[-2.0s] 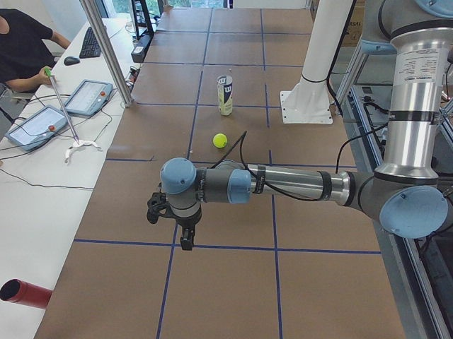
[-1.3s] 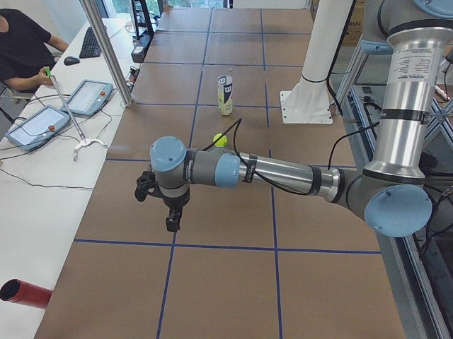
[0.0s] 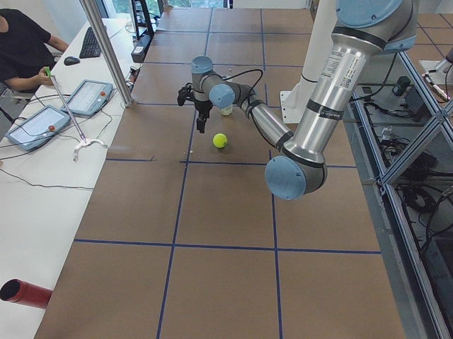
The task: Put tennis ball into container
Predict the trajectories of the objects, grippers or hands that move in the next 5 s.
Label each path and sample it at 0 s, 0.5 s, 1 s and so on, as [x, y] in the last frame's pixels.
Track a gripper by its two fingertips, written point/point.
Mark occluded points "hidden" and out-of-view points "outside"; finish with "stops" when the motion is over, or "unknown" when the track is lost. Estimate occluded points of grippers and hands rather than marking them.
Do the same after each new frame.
yellow tennis ball: [220, 141] [220, 141] [220, 141] [220, 141] [219, 139] [216, 129] [212, 111] [208, 92] [214, 81] [220, 70] [222, 68]
black robot gripper: [201, 133]/[202, 129] [212, 140]/[213, 135] [216, 143]/[217, 138] [220, 146]/[220, 139] [221, 146]/[222, 139] [219, 137]/[220, 130] [216, 119]/[217, 112] [213, 101]/[215, 94] [219, 89]/[220, 83] [225, 78]/[225, 72] [227, 75]/[227, 69]

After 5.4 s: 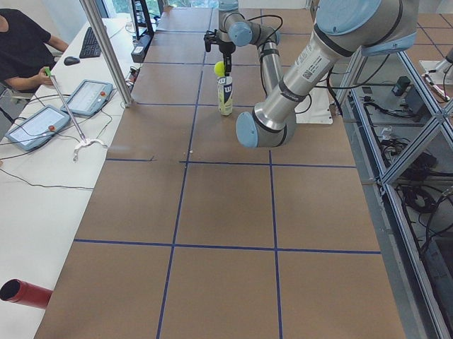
yellow tennis ball: [222, 69] [223, 75] [225, 82] hidden hidden hidden [225, 83] stops
black robot gripper: [227, 76]/[227, 70] [228, 77]/[228, 71] [228, 78]/[228, 72] [211, 96]/[210, 91] [188, 120]/[185, 115] [177, 162]/[174, 157] [181, 224]/[177, 219] [185, 243]/[181, 238] [188, 251]/[184, 247] [190, 258]/[187, 253] [190, 258]/[186, 253]

